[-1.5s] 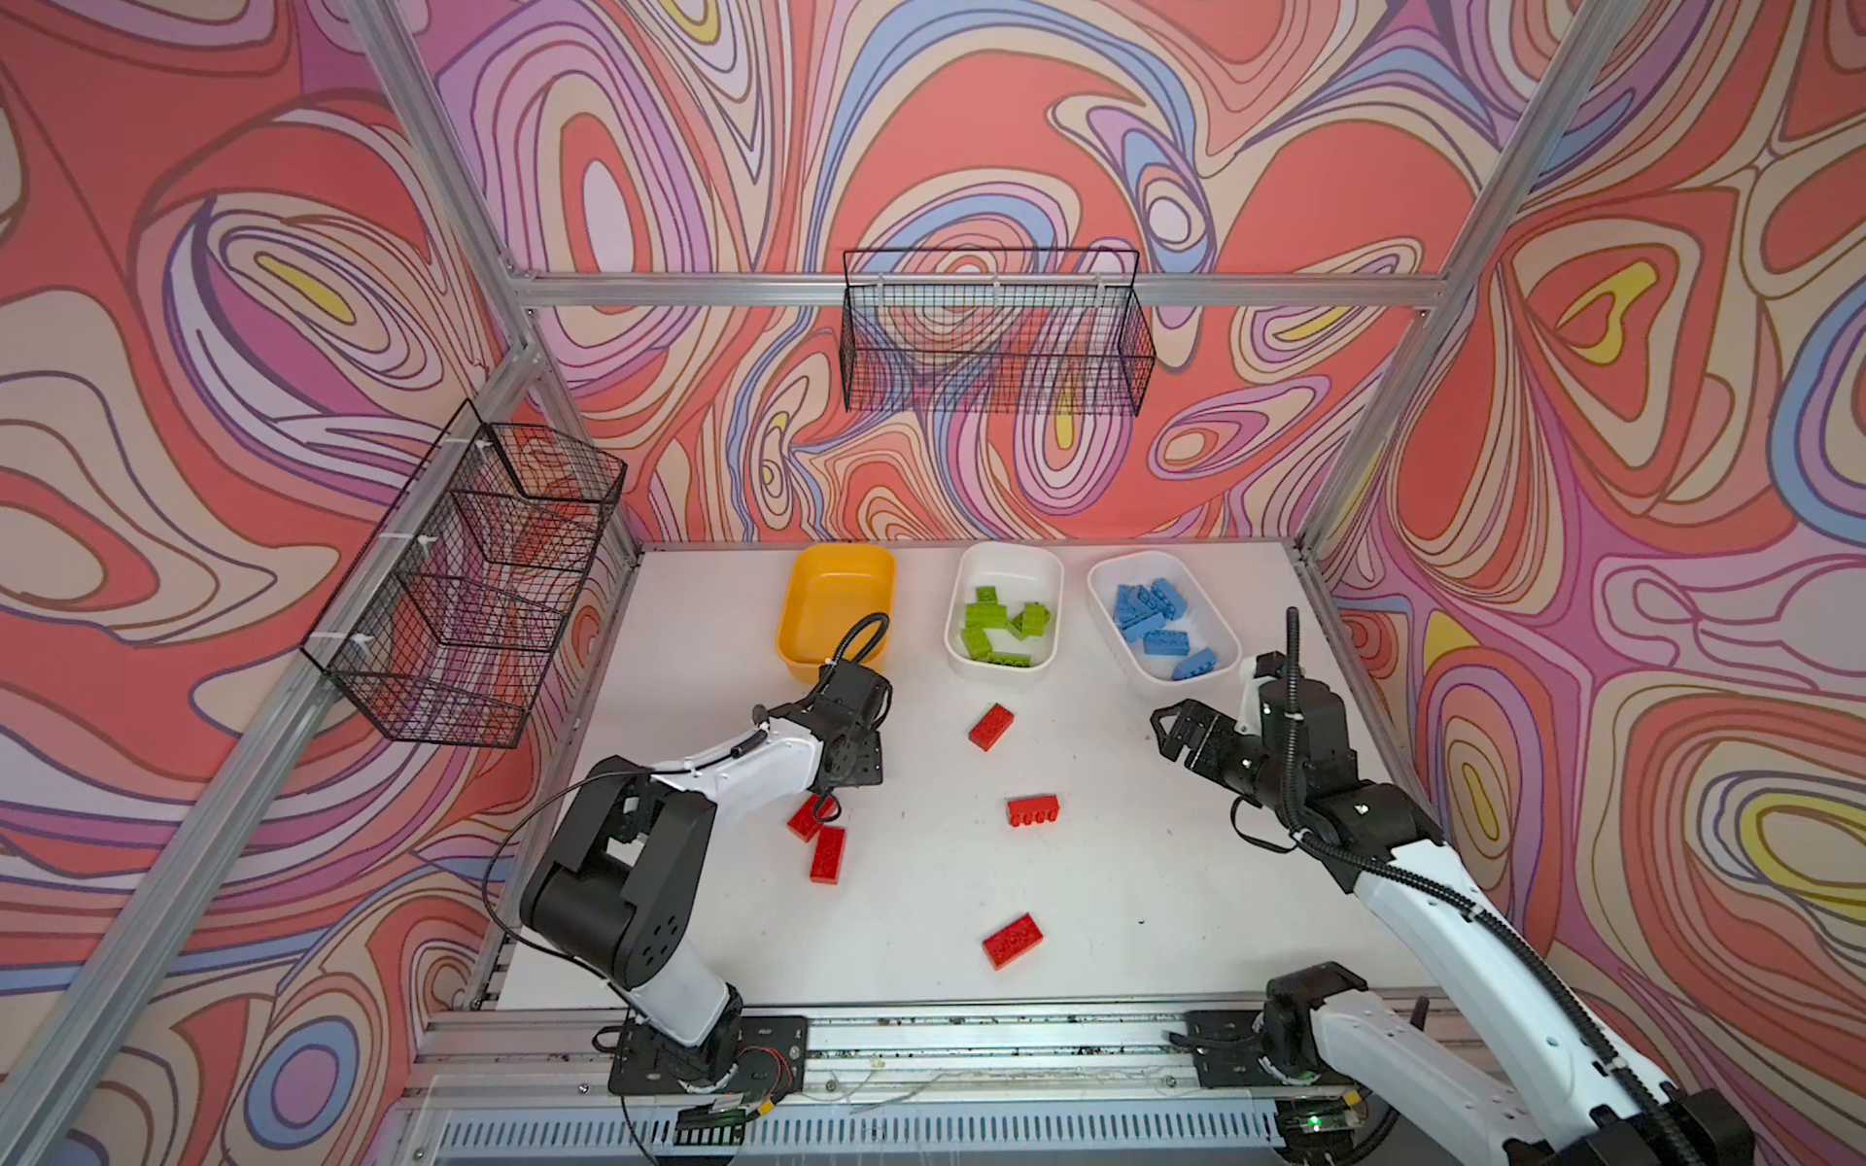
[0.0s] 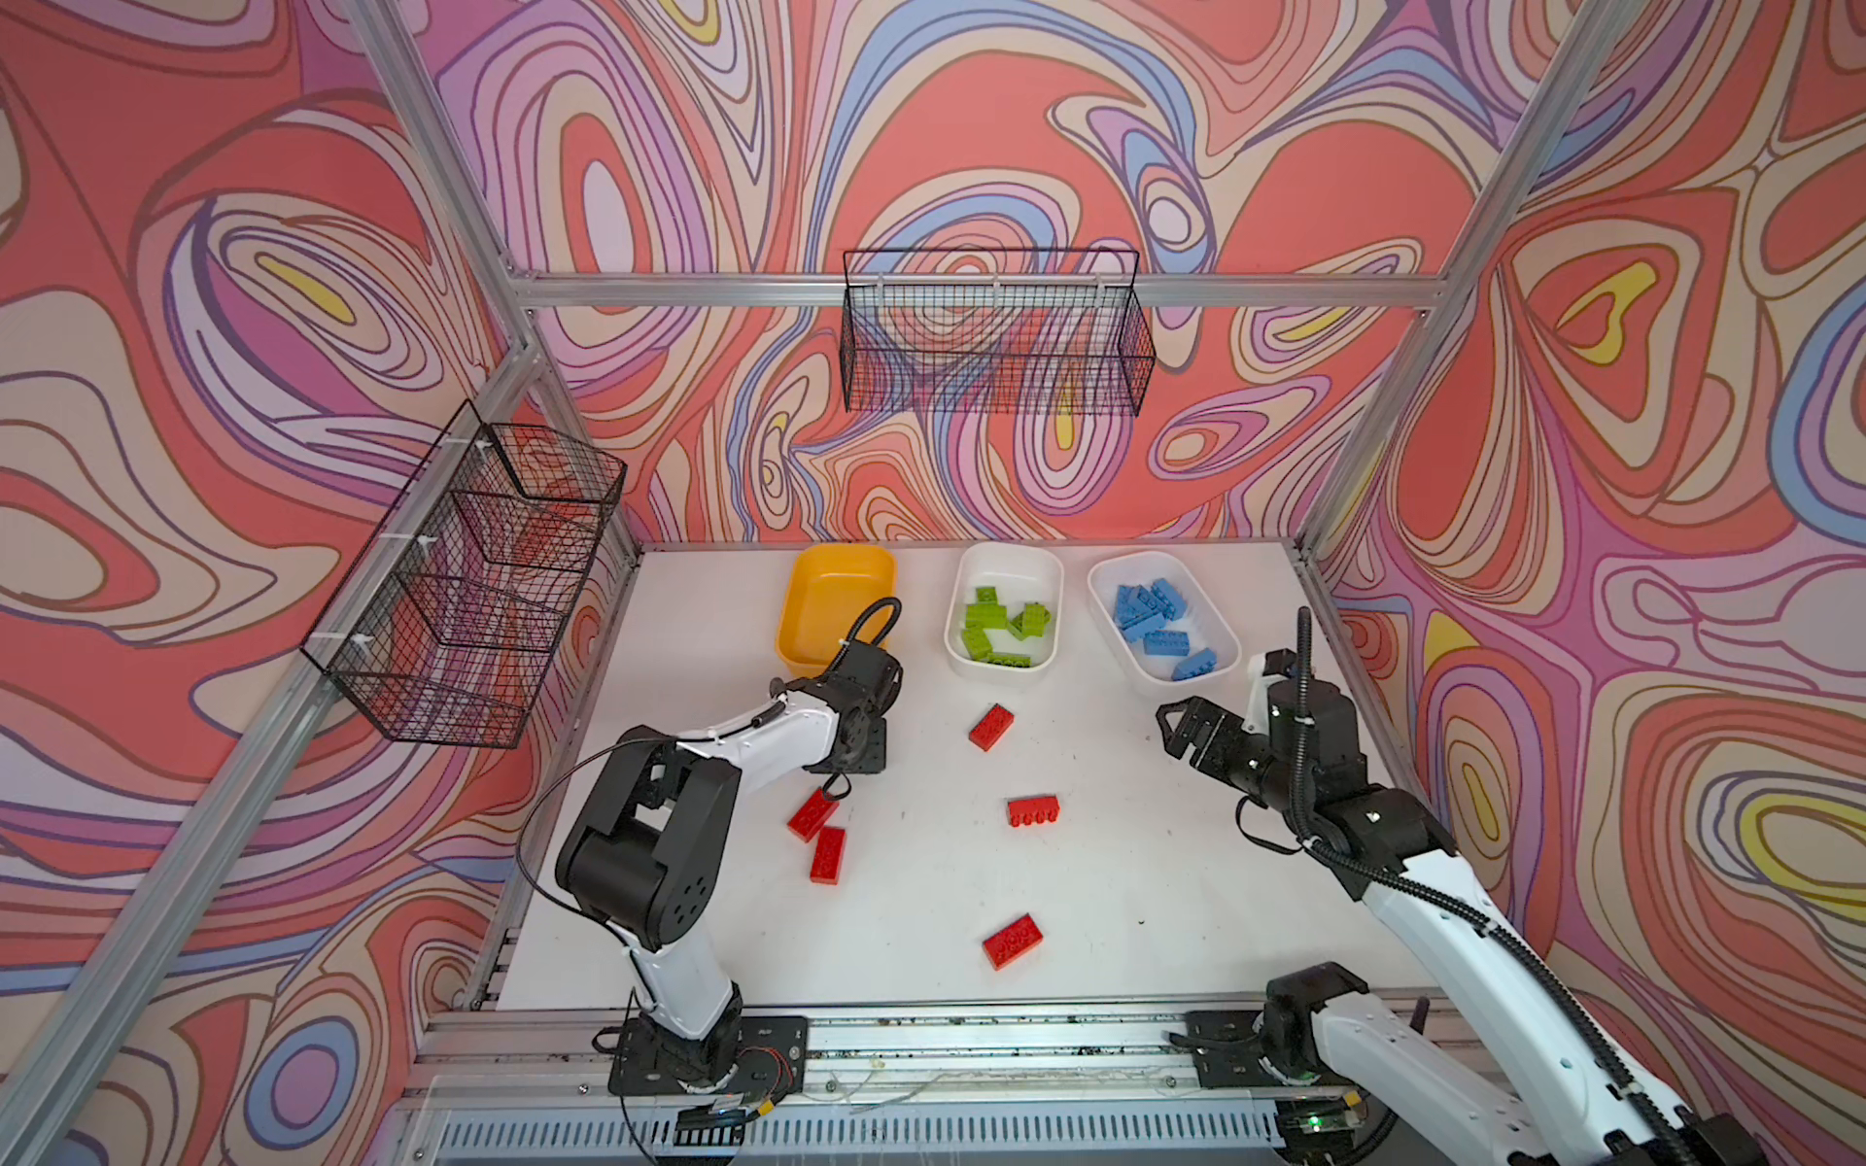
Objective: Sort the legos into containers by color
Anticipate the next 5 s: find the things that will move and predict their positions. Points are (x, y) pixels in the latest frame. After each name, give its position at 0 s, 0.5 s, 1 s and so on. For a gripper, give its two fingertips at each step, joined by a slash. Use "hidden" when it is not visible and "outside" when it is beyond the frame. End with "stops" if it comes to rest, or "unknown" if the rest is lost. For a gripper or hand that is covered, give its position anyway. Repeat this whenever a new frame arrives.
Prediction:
robot's left gripper: (833, 755)/(865, 755) (830, 660)/(862, 657) (832, 611)/(861, 606) (824, 620)/(871, 610) (891, 664)/(944, 668) (956, 724)/(1004, 743) (970, 716)/(1011, 735) (979, 722)/(992, 728) (939, 729)/(950, 733) (837, 624)/(849, 625) (834, 591)/(846, 590)
robot's right gripper: (1160, 712)/(1217, 740) (1150, 703)/(1207, 731) (1075, 697)/(1130, 716) (1015, 681)/(1069, 693) (1065, 703)/(1124, 714) (1111, 733)/(1172, 747) (1118, 739)/(1180, 754) (1110, 739)/(1173, 754) (1097, 729)/(1159, 744) (1082, 721)/(1143, 736) (1053, 725)/(1111, 739)

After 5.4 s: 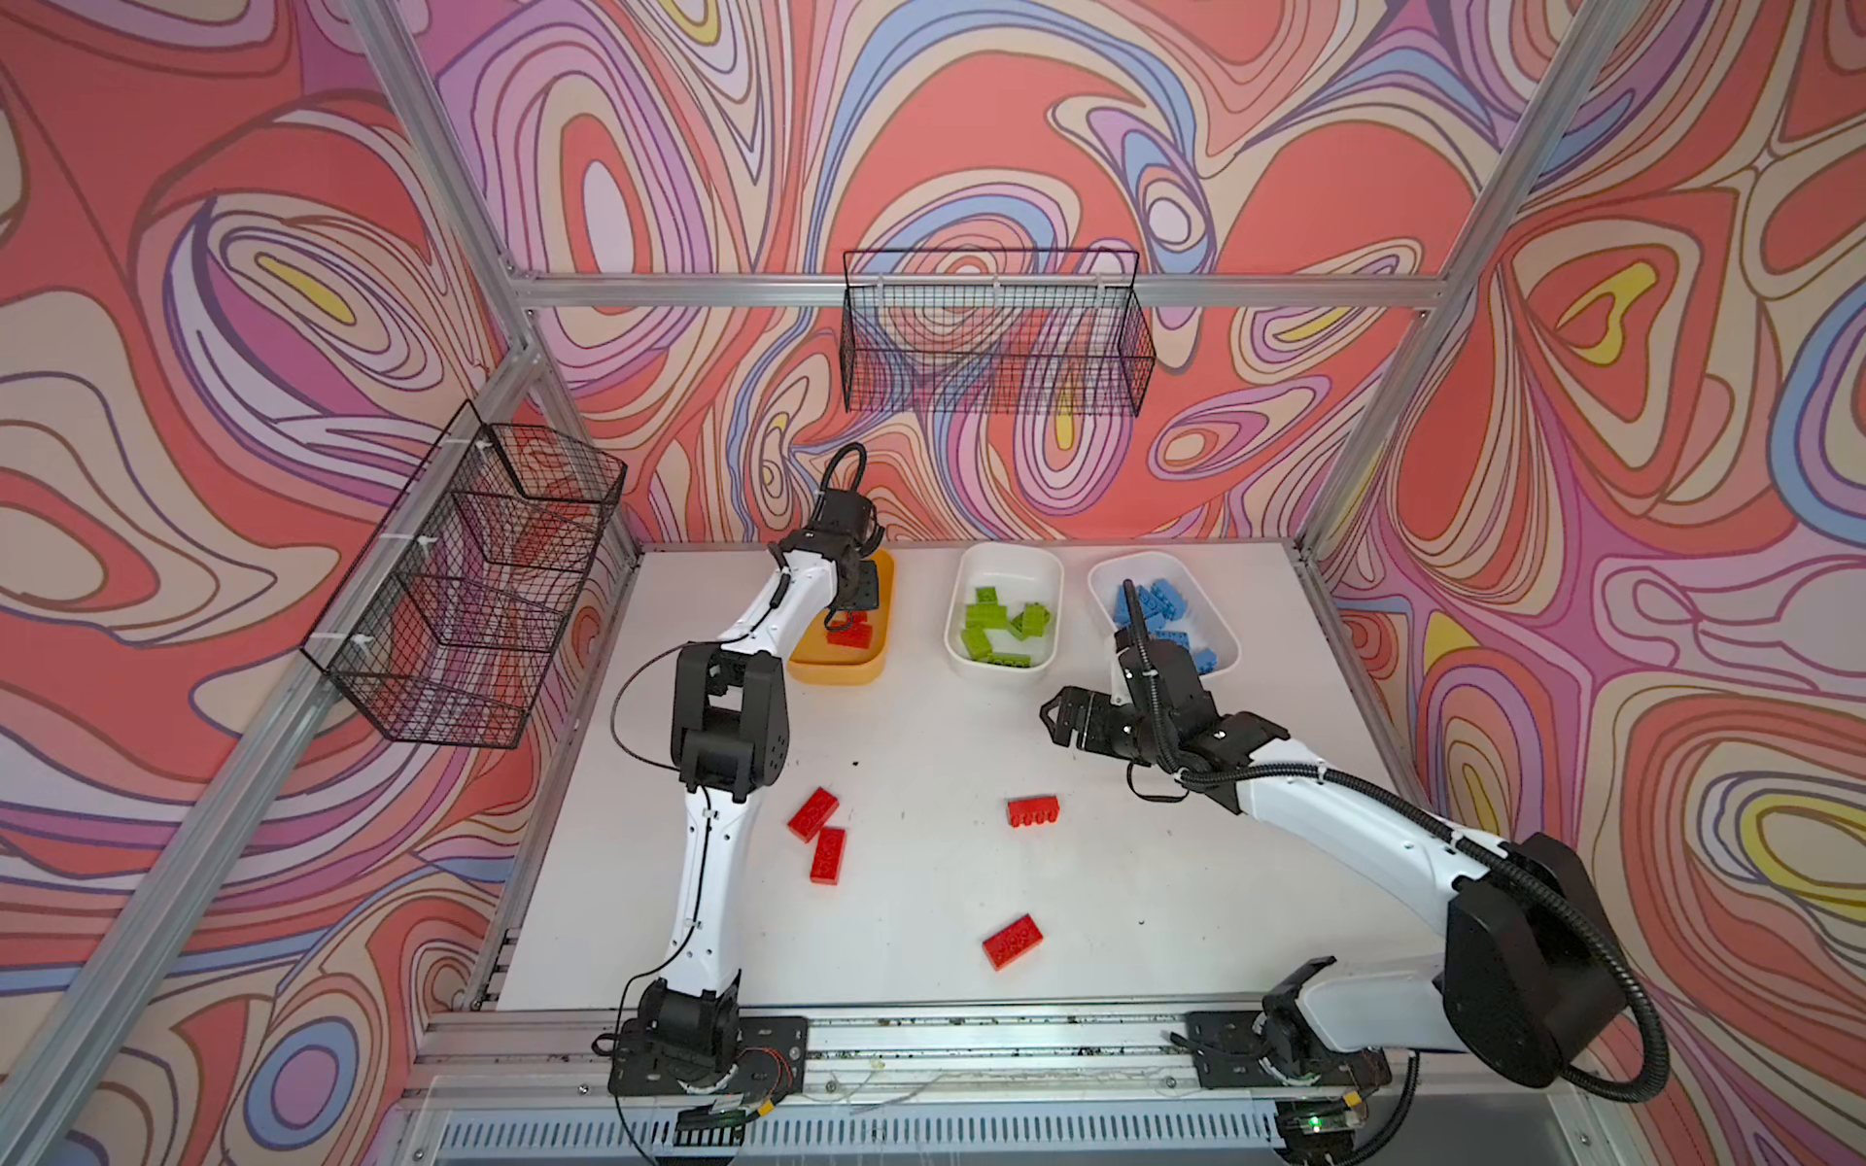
red lego brick: (813, 813) (813, 813) (813, 813) hidden hidden (823, 814) (834, 770) (846, 665) (834, 606) hidden hidden
robot's left gripper: (825, 595)/(865, 594) (808, 693)/(855, 691) (773, 816)/(821, 811) (786, 811)/(830, 808) (805, 811)/(834, 808) (812, 817)/(826, 815) (820, 775)/(834, 774) (835, 643)/(848, 641) (822, 591)/(841, 587) (812, 631)/(851, 625) (811, 770)/(855, 769)
robot's right gripper: (1042, 712)/(1100, 725) (1046, 717)/(1102, 728) (1056, 733)/(1111, 742) (1061, 738)/(1116, 748) (1065, 744)/(1121, 755) (1062, 746)/(1119, 756) (1066, 743)/(1124, 752) (1057, 736)/(1118, 744) (1038, 728)/(1100, 735) (1033, 715)/(1093, 722) (1048, 730)/(1106, 736)

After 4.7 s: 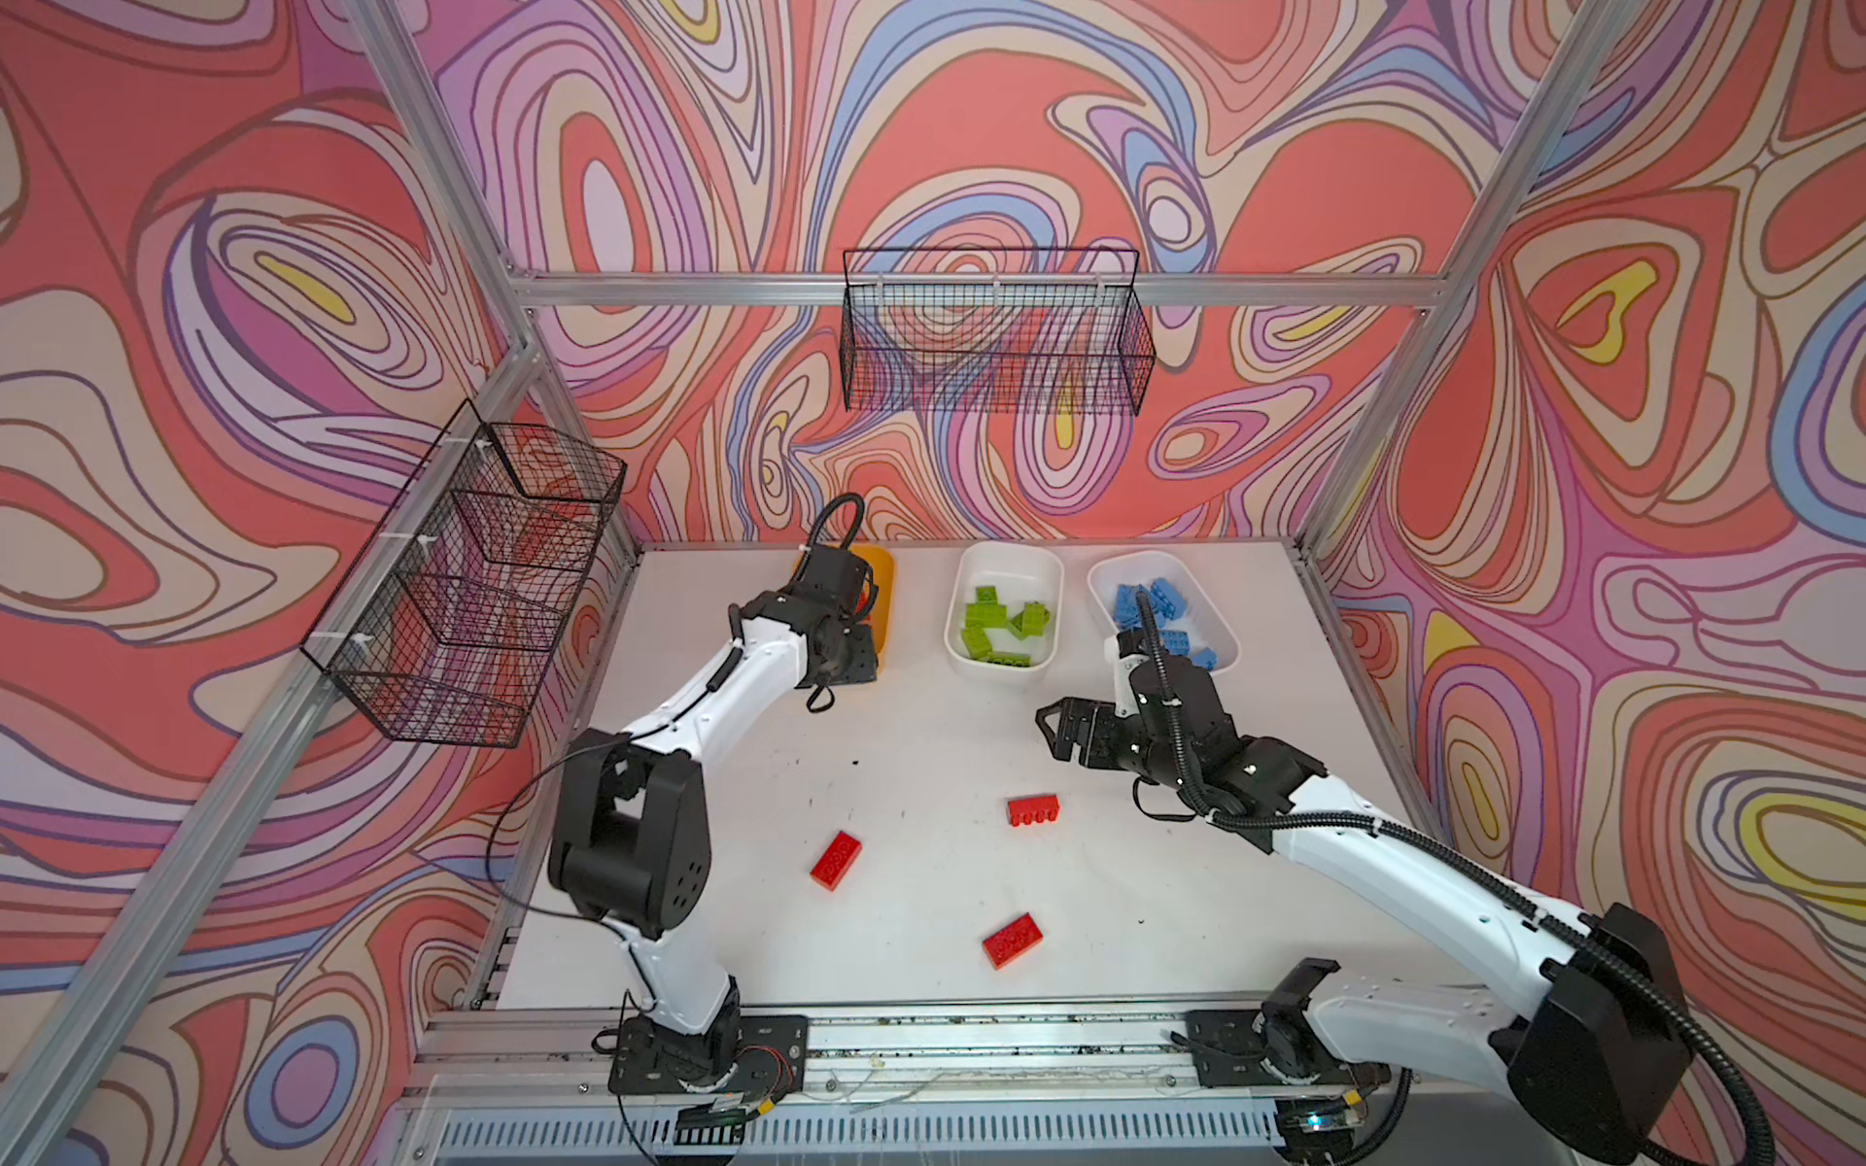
red lego brick: (834, 860) (834, 860) (839, 865) (853, 868) (871, 836) (881, 745) (858, 637) hidden hidden (851, 612) (851, 612)
robot's left gripper: (822, 671)/(863, 666) (810, 820)/(854, 820) (827, 854)/(866, 854) (849, 864)/(864, 864) (861, 845)/(873, 845) (873, 733)/(885, 733) (832, 614)/(843, 613) (826, 615)/(868, 608) (815, 675)/(886, 666) (770, 786)/(844, 769) (766, 805)/(840, 786)
robot's right gripper: (1038, 717)/(1098, 723) (1054, 737)/(1112, 744) (1064, 742)/(1120, 751) (1063, 746)/(1120, 754) (1065, 746)/(1121, 755) (1073, 737)/(1132, 745) (1053, 738)/(1113, 746) (1031, 733)/(1092, 739) (1018, 761)/(1081, 763) (994, 799)/(1058, 795) (994, 806)/(1051, 803)

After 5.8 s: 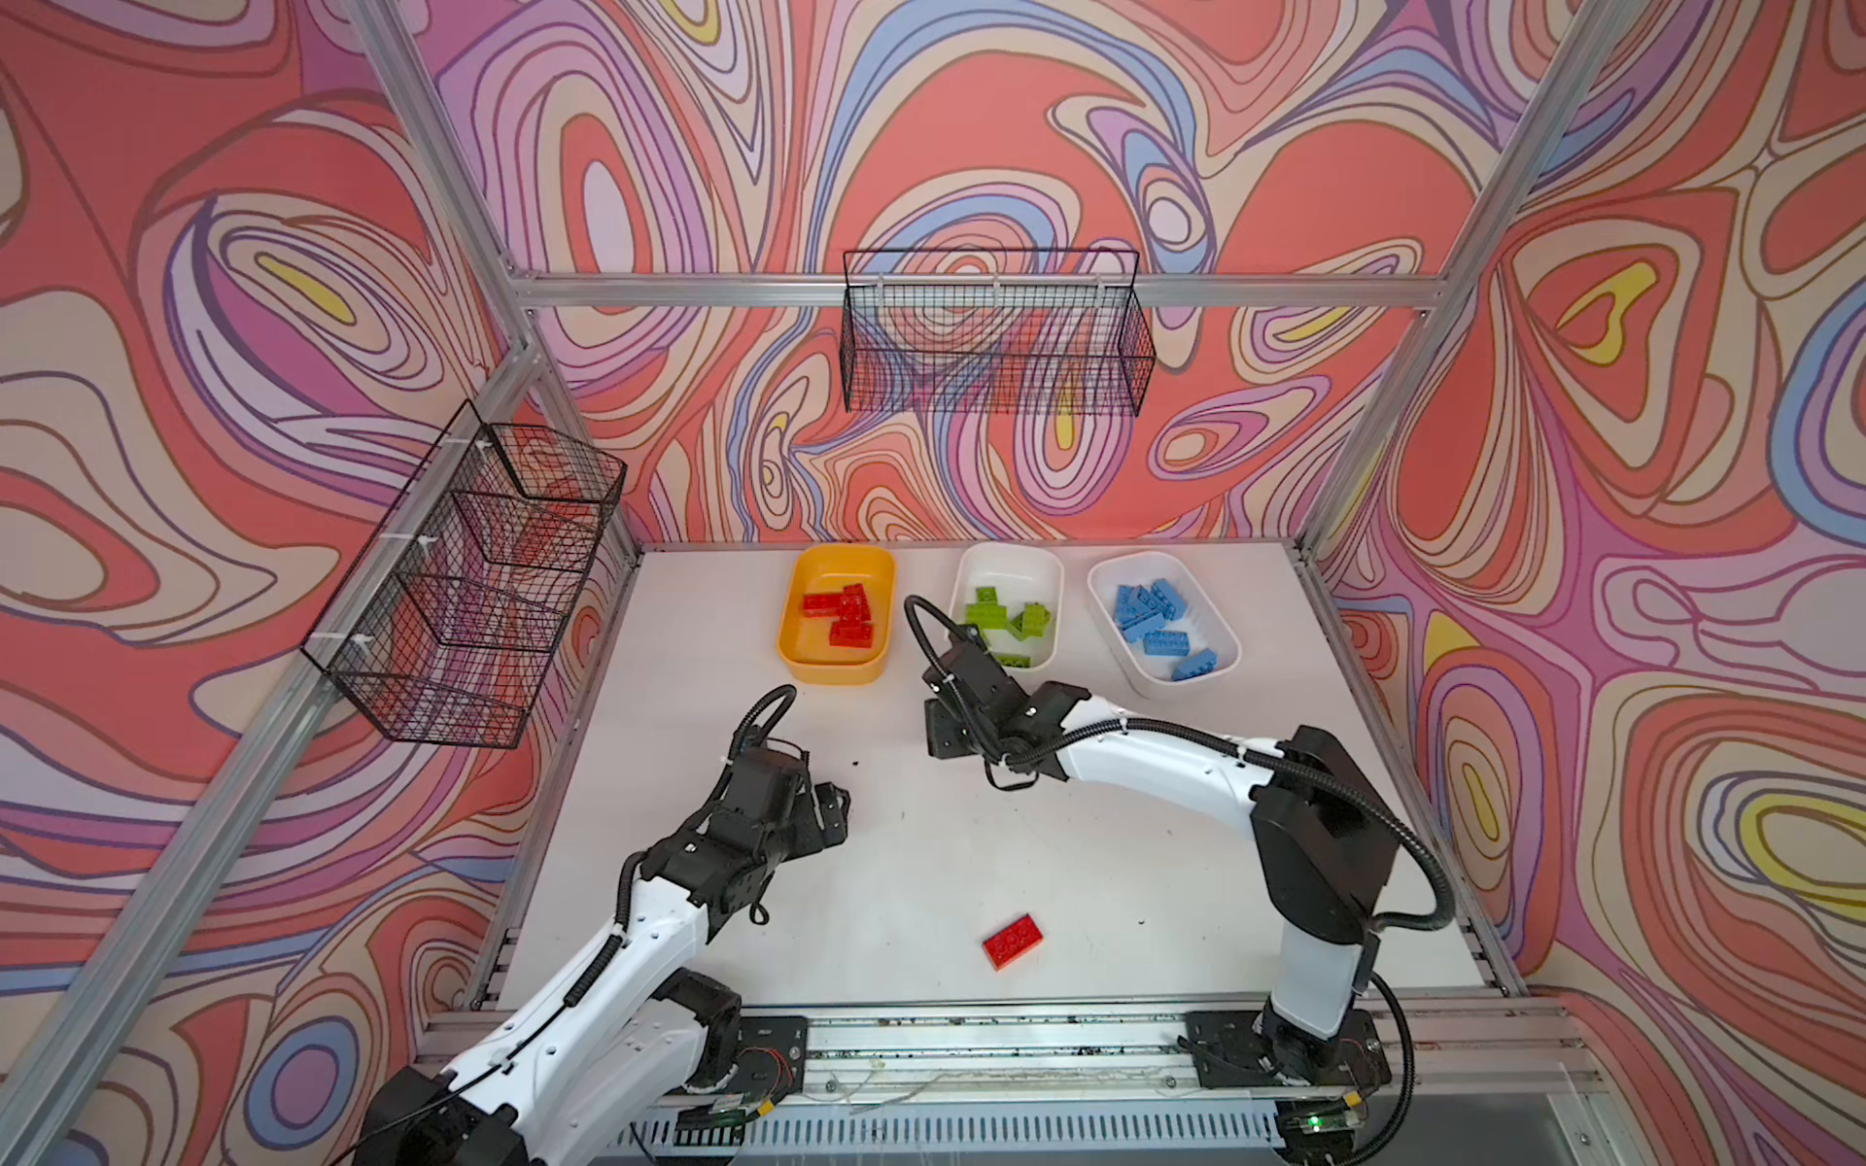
robot's left gripper: (760, 824)/(833, 803) (759, 828)/(831, 806) (766, 817)/(839, 794) (819, 823)/(890, 817) (942, 871)/(1000, 913) (995, 902)/(1036, 942) (1002, 916)/(1028, 940) (996, 905)/(1010, 917) (946, 847)/(960, 854) (871, 677)/(886, 677) (820, 600)/(834, 597)
robot's right gripper: (929, 721)/(971, 715) (840, 632)/(879, 621) (819, 614)/(873, 598) (889, 608)/(949, 599) (1067, 700)/(1135, 703) (1121, 725)/(1192, 735) (1124, 728)/(1195, 738) (1129, 728)/(1200, 739) (1128, 727)/(1198, 739) (1111, 712)/(1181, 721) (1107, 696)/(1174, 707)

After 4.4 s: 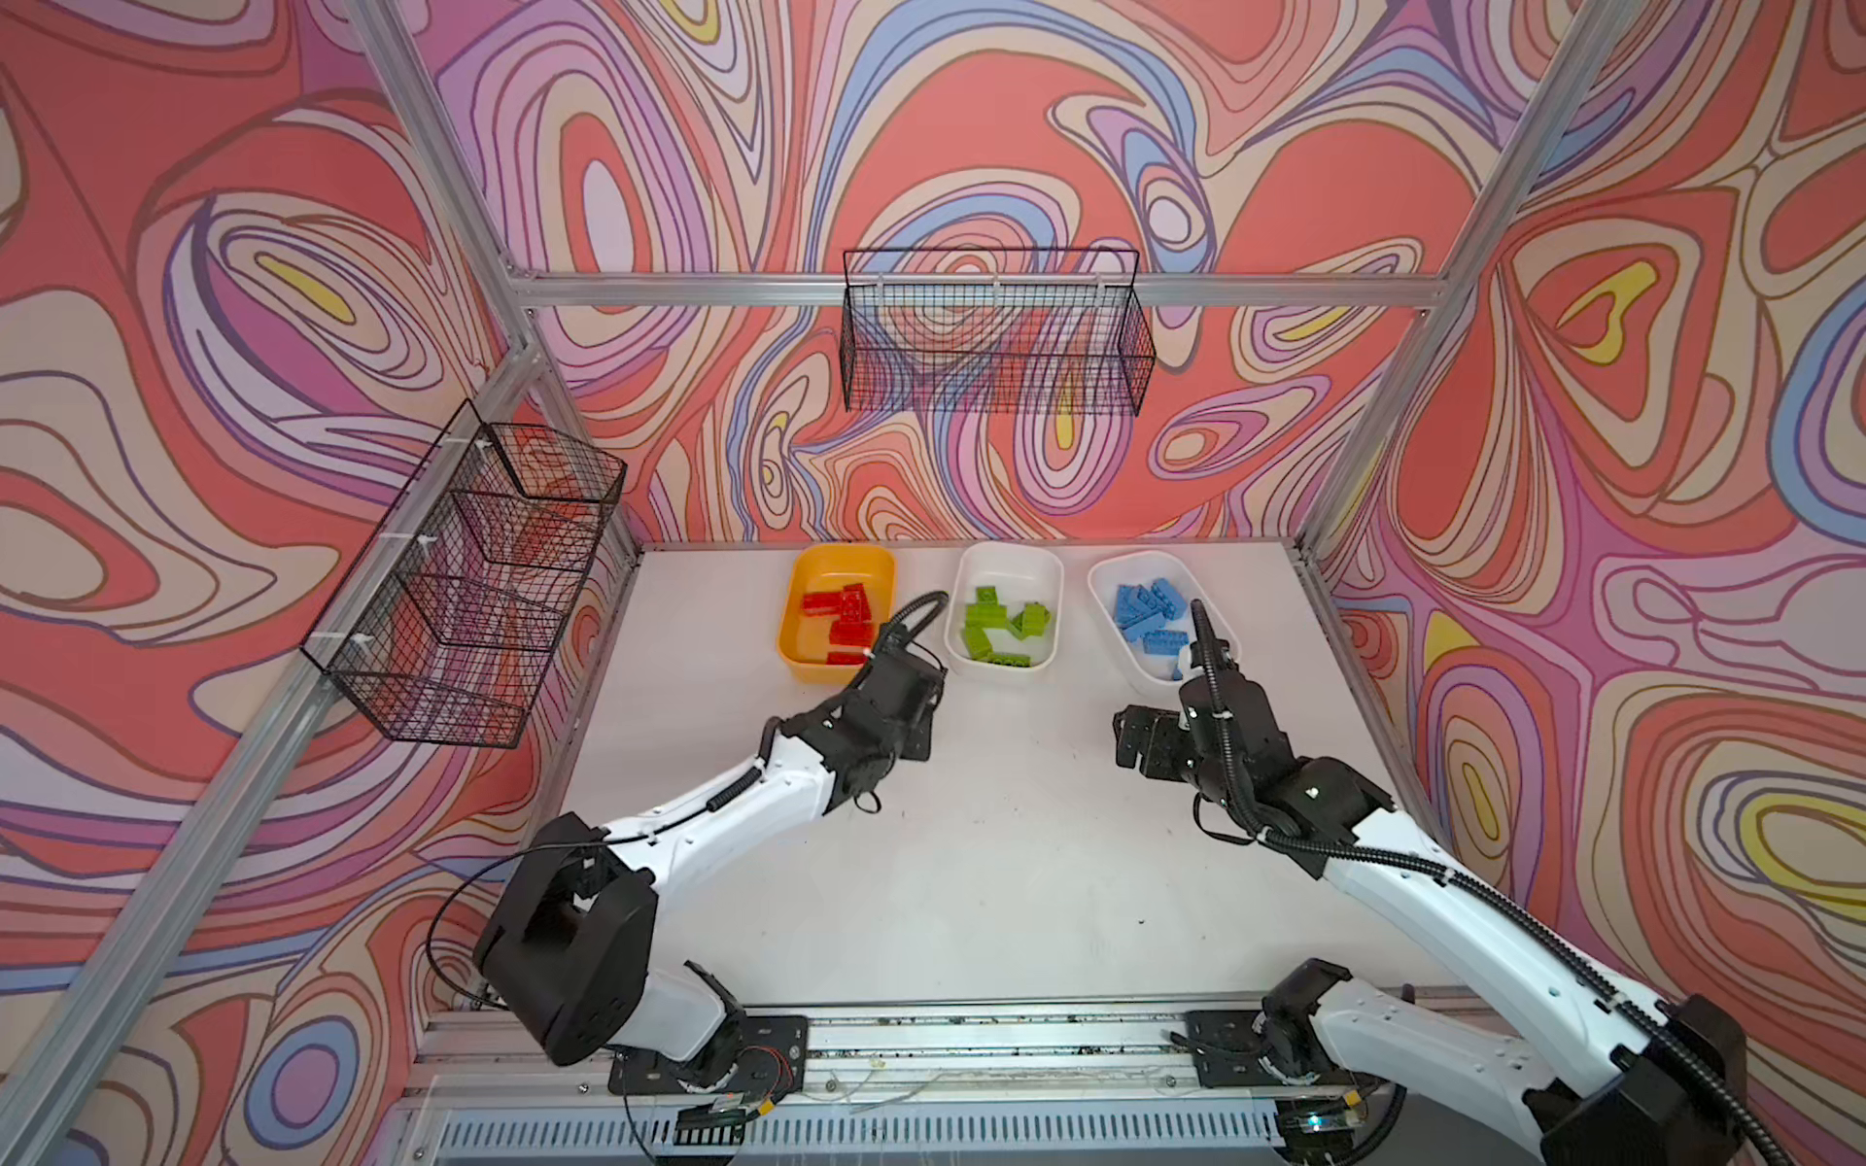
robot's left gripper: (893, 710)/(908, 712) (827, 600)/(841, 598) (799, 594)/(816, 591) (776, 626)/(840, 614) (727, 710)/(800, 692) (704, 732)/(780, 718) (703, 732)/(777, 723) (699, 713)/(772, 705) stops
robot's right gripper: (1117, 719)/(1187, 729) (1104, 700)/(1172, 709) (1108, 690)/(1172, 703) (1116, 677)/(1180, 690) (1138, 707)/(1204, 718) (1172, 725)/(1241, 736) (1185, 716)/(1258, 727) (1183, 700)/(1254, 711) (1188, 672)/(1254, 682) stops

